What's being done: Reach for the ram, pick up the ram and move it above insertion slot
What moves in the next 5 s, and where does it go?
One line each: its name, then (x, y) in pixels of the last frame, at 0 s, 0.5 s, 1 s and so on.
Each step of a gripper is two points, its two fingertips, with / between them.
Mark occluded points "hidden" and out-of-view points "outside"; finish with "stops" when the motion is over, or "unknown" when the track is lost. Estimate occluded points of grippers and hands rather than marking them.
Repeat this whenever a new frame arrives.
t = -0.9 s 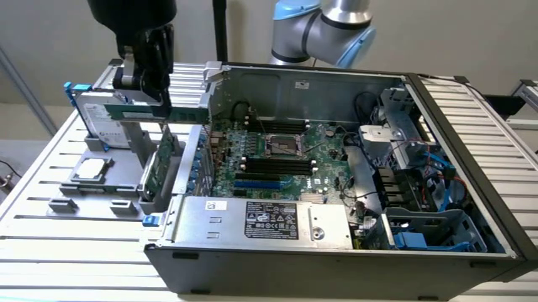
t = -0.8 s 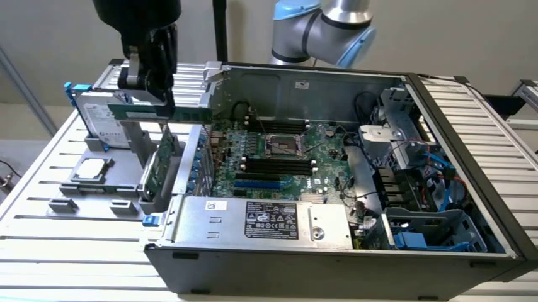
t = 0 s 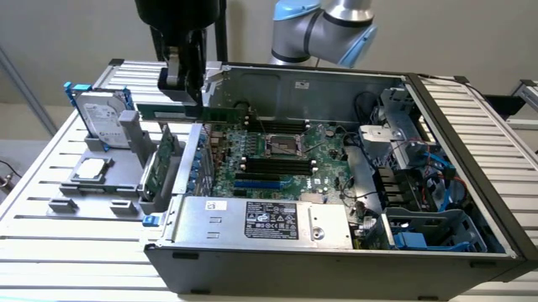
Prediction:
green RAM stick: (188, 113) (205, 111) (222, 109) (235, 106) (246, 103) (257, 99) (268, 95) (274, 95) (277, 98) (281, 100) (285, 101)
gripper: (201, 112)/(201, 113) (219, 111)/(219, 113) (235, 109)/(235, 110) (248, 105)/(248, 106) (258, 100)/(258, 102) (269, 97)/(269, 98) (279, 94)/(279, 95) (283, 94)/(283, 95) (286, 97)/(287, 98) (291, 99)/(291, 100) (294, 100)/(294, 101)

